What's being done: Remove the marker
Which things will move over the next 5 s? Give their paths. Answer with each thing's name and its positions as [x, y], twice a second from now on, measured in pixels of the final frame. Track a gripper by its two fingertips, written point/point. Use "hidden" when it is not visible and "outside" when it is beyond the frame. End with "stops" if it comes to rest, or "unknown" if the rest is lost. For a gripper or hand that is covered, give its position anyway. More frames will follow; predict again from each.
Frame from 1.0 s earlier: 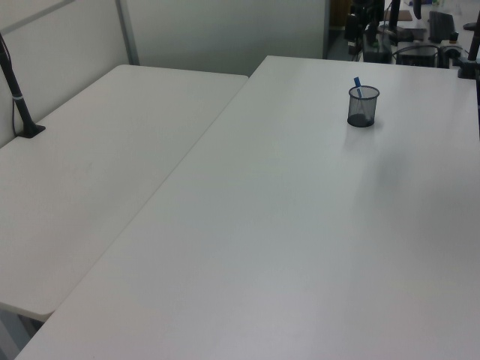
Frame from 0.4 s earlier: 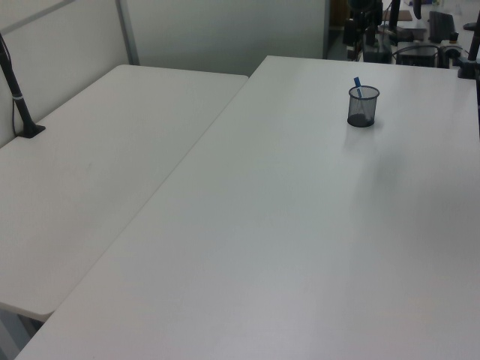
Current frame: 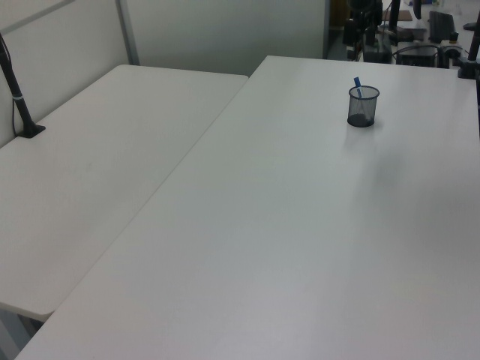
gripper: [369, 45]/[352, 59] [368, 48]/[351, 62] [363, 58]/[347, 72] [356, 82]/[342, 97] [348, 94]/[335, 110] [349, 87]/[336, 102] [361, 65]/[345, 77] [362, 65]/[347, 75] [360, 78]/[349, 86] [358, 82]/[350, 87] [356, 80]/[350, 84]

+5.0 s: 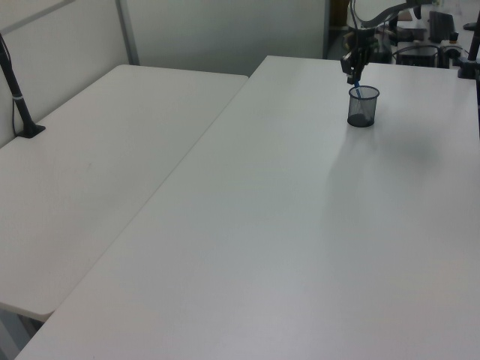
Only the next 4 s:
blue and white marker: [361, 100] [362, 96] [353, 74] [346, 82] [350, 131] [347, 161] [344, 166] stops
gripper: [356, 80]/[351, 84] [355, 77]/[352, 78] [347, 46]/[344, 47] [337, 52]/[334, 53] [333, 123]/[331, 125] [324, 146]/[320, 150] [320, 142]/[312, 150] [336, 85]/[320, 98] [349, 65]/[333, 77]

